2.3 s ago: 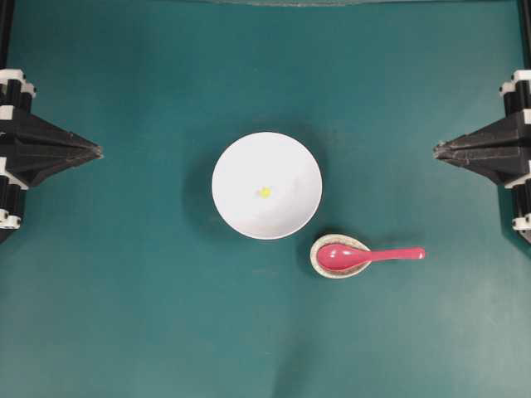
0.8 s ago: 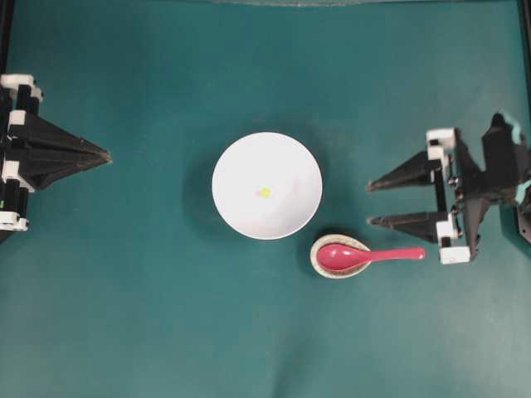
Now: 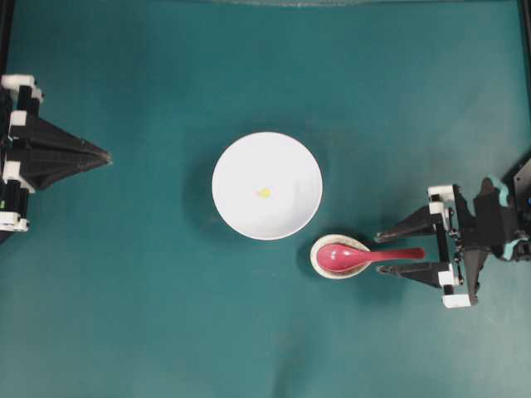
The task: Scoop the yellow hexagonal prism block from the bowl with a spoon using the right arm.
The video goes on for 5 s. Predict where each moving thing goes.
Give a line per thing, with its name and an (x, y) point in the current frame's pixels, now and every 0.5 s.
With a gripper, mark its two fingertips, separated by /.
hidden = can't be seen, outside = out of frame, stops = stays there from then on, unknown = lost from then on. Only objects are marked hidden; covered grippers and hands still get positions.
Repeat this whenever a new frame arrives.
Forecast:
red spoon: (367, 256) (367, 256) (367, 256) (367, 256) (367, 256) (366, 251) (362, 229) (349, 202) (326, 183) (310, 179) (308, 180)
right gripper: (376, 238)/(377, 269) (376, 239)/(378, 270) (377, 242)/(378, 270) (377, 245)/(378, 267) (376, 248)/(377, 263) (375, 243)/(376, 257) (374, 221)/(374, 235) (362, 192)/(362, 206) (336, 172)/(336, 184) (316, 169)/(315, 179) (313, 172)/(311, 182)

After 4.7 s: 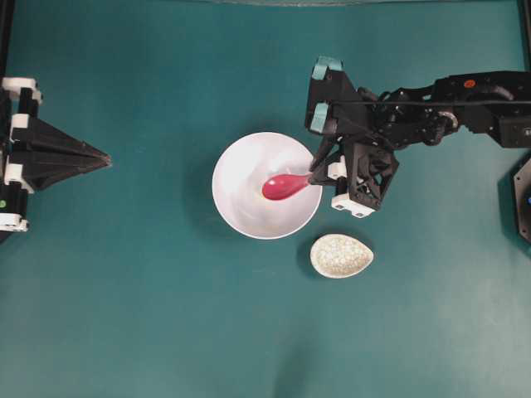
red spoon: (305, 180) (309, 181) (311, 183) (301, 181) (299, 181) (297, 179) (297, 178) (298, 190) (298, 200) (298, 193) (293, 186)
yellow hexagonal block: (265, 192) (265, 192) (265, 192) (257, 194) (254, 195) (251, 198) stops
left gripper: (110, 158)/(110, 163) (110, 146)/(110, 152) stops
right gripper: (311, 171)/(309, 181) (314, 173)/(312, 182) (316, 177)/(314, 186) (309, 175)/(308, 184) (307, 175)/(306, 185) (304, 173)/(303, 182) (303, 171)/(301, 181) (303, 183)/(301, 193) (301, 193)/(299, 203) (299, 187)/(298, 197) (295, 181)/(293, 191)

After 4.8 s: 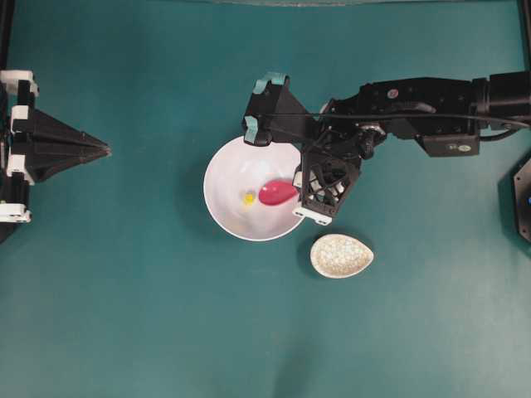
red spoon: (298, 187) (287, 185) (277, 186) (272, 189) (272, 189) (275, 188) (276, 188) (277, 188) (277, 187) (288, 191) (299, 195)
yellow hexagonal block: (249, 199) (247, 202) (245, 207) (245, 210) (252, 209) (264, 206) (266, 205) (266, 204) (266, 204) hidden hidden
right gripper: (299, 182)/(297, 192) (290, 180)/(288, 189) (282, 181)/(280, 190) (278, 183)/(277, 192) (278, 183)/(277, 192) (280, 183)/(279, 192) (282, 183)/(282, 192) (285, 182)/(285, 191) (288, 181)/(288, 191) (300, 185)/(300, 195) (312, 189)/(312, 200)

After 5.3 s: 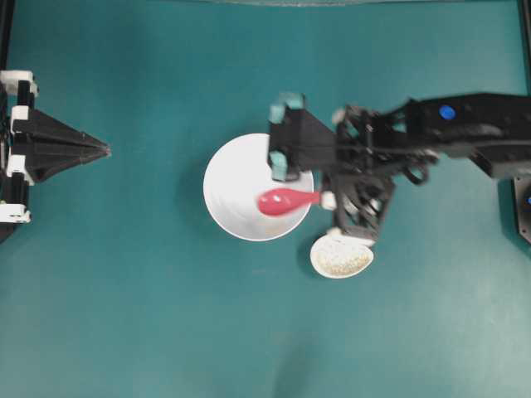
red spoon: (306, 198) (360, 237) (372, 248) (371, 251) (369, 253) stops
right gripper: (319, 192)/(319, 203) (377, 231)/(376, 243) (387, 243)/(386, 254) (384, 246)/(383, 257) (380, 248)/(379, 258) (376, 250)/(376, 260) (378, 246)/(379, 261) (379, 241)/(382, 263) (385, 233)/(390, 260) (393, 227)/(399, 254) (388, 236)/(393, 263)

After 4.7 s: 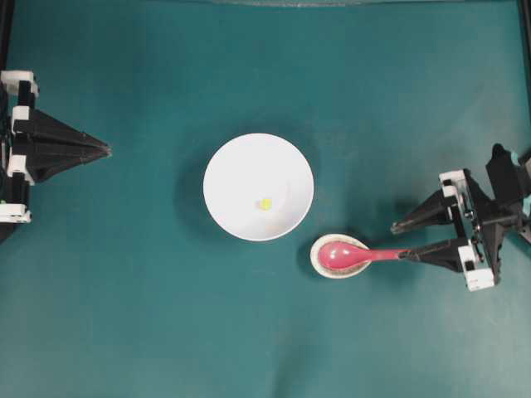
red spoon: (368, 255) (368, 255) (368, 255) (368, 255) (368, 255) (368, 257) (367, 252) (361, 234) (351, 197) (339, 170) (325, 167)
right gripper: (392, 229)/(399, 255) (386, 240)/(388, 268) (379, 245)/(381, 273) (378, 246)/(380, 274) (378, 247)/(379, 269) (377, 248)/(378, 265) (376, 244)/(377, 257) (371, 223)/(372, 239) (358, 184)/(358, 198) (344, 155)/(344, 168) (326, 151)/(326, 163)

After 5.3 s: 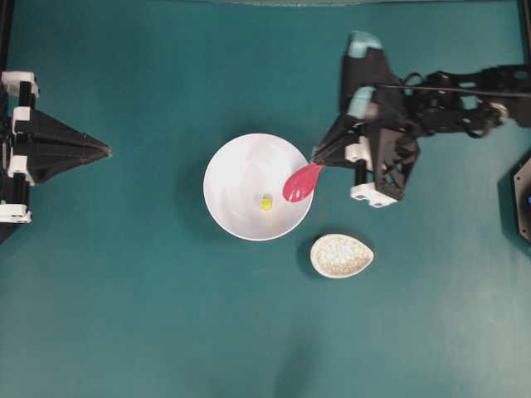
red spoon: (318, 168) (328, 175) (353, 191) (369, 227) (365, 225) (361, 226) (362, 243) (363, 268) (365, 281) stops
right gripper: (314, 153)/(313, 162) (321, 160)/(320, 169) (348, 174)/(346, 184) (365, 213)/(364, 222) (362, 212)/(361, 220) (358, 215)/(357, 222) (365, 211)/(365, 225) (378, 204)/(378, 231) (387, 215)/(391, 246) (391, 240)/(399, 269) (378, 262)/(387, 288)

